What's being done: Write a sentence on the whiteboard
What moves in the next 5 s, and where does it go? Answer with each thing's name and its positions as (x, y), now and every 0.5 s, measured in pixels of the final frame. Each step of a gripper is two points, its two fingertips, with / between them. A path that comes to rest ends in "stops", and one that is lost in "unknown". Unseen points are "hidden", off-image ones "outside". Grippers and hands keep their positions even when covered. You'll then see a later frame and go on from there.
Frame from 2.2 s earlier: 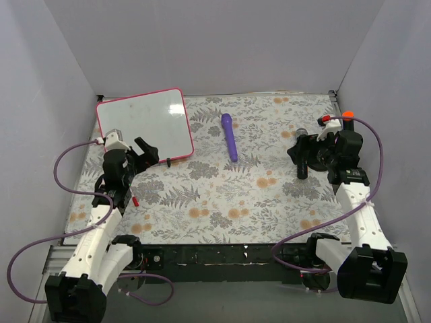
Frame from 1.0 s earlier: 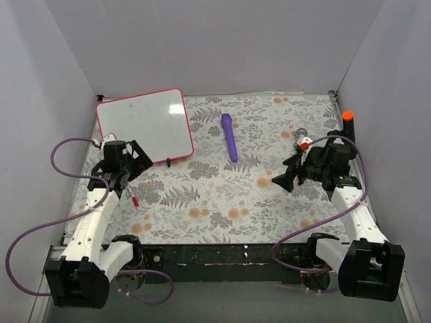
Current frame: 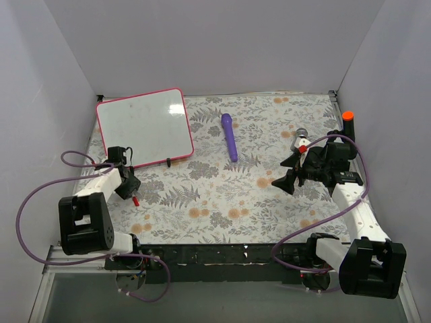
white marker pen: (129, 188) (129, 188) (142, 190) (171, 190) (208, 187) (235, 184) (241, 184) (245, 182) (250, 178) (255, 173) (257, 172)
red marker cap: (135, 201) (139, 197) (152, 200) (176, 203) (205, 200) (228, 198) (233, 197) (237, 196) (240, 191) (243, 186) (243, 184)
robot's left gripper: (129, 196)/(135, 190) (132, 192)/(134, 190) (142, 192)/(144, 190) (170, 195)/(171, 193) (213, 191)/(214, 191) (235, 186)/(236, 187) (239, 186)/(241, 188) (244, 186)/(245, 187) (226, 171)/(238, 185) (234, 186)/(243, 202) (247, 186)/(250, 191)
robot's right gripper: (271, 182)/(280, 164) (271, 182)/(280, 164) (271, 182)/(280, 164) (270, 182)/(277, 165) (261, 189)/(262, 172) (251, 177)/(253, 169) (244, 176)/(246, 173) (243, 173)/(243, 173) (250, 166)/(250, 165) (254, 162)/(254, 162) (255, 164)/(255, 163)

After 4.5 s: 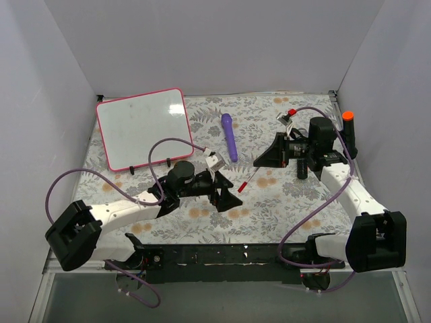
white marker pen: (255, 173) (257, 172) (258, 172) (257, 173) (257, 173) (257, 172) (257, 170) (257, 169) (270, 164) (285, 164) (292, 166)
red marker cap: (242, 186) (243, 184) (243, 183) (242, 185) (242, 185) (242, 184) (241, 182) (241, 181) hidden hidden (253, 163)
robot's left gripper: (233, 185)/(242, 202) (246, 184)/(250, 192) (246, 187)/(247, 189) (245, 189)/(246, 191) (245, 189)/(246, 192) (245, 187)/(246, 190) (246, 187)/(247, 190) (246, 183)/(247, 186) (231, 196)/(232, 198) (239, 178)/(242, 178) (247, 165)/(252, 165)
robot's right gripper: (253, 162)/(253, 162) (255, 164)/(255, 163) (256, 173)/(255, 166) (252, 177)/(251, 172) (250, 174)/(250, 173) (250, 177)/(249, 173) (249, 173)/(249, 172) (254, 166)/(254, 165) (269, 155)/(269, 154) (284, 160)/(284, 159) (293, 163)/(293, 162)

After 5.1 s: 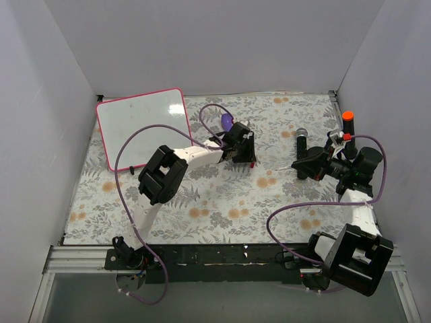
wire easel stand with black feet: (145, 149) (145, 149) (145, 149) (145, 149) (145, 149) (145, 149) (147, 149) (154, 149) (158, 149) stops
robot's left gripper: (247, 161)/(255, 161) (234, 155)/(250, 155) (141, 121)/(158, 114) (114, 129)/(132, 118) (96, 135)/(114, 123) (99, 138)/(116, 127) (105, 142)/(118, 133) (115, 148)/(124, 141) (123, 155)/(134, 145) (117, 151)/(128, 140) (121, 143)/(128, 136)

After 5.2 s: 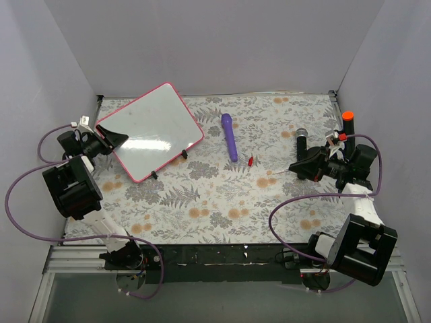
white marker pen: (291, 169) (291, 169) (291, 169) (292, 165) (297, 153) (286, 161) (274, 166) (271, 167) (263, 165) stops
pink-framed whiteboard: (150, 132) (150, 131) (147, 125) (156, 119) (189, 135) (223, 160) (238, 175) (240, 179) (242, 181) stops
robot's left gripper: (123, 140)/(127, 136) (127, 135)/(127, 135) (126, 128)/(126, 128) (129, 113)/(129, 113) (164, 129)/(164, 129) (199, 159)/(199, 159) (214, 174)/(215, 174) (215, 178)/(216, 178) (218, 180)/(219, 180) stops
robot's right gripper: (290, 166)/(290, 165) (289, 166)/(290, 165) (289, 166)/(290, 165) (289, 166)/(290, 165) (292, 159)/(292, 158) (282, 161)/(282, 159) (268, 165)/(269, 163) (265, 167)/(265, 165) (257, 164)/(257, 162) stops

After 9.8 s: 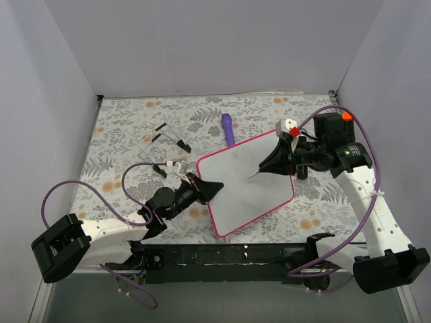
white marker pen: (263, 168) (263, 168) (263, 168) (263, 169) (265, 172) (268, 176) (261, 183) (252, 188) (248, 190) (252, 188) (255, 187)
robot's right gripper: (258, 168)/(258, 166) (258, 168)/(258, 166) (258, 167)/(258, 165) (258, 167)/(258, 165) (259, 172)/(259, 170) (264, 175)/(264, 172) (256, 183)/(255, 180) (240, 191)/(239, 189) (238, 191)/(237, 189) (239, 186)/(239, 184) (246, 180)/(246, 178)

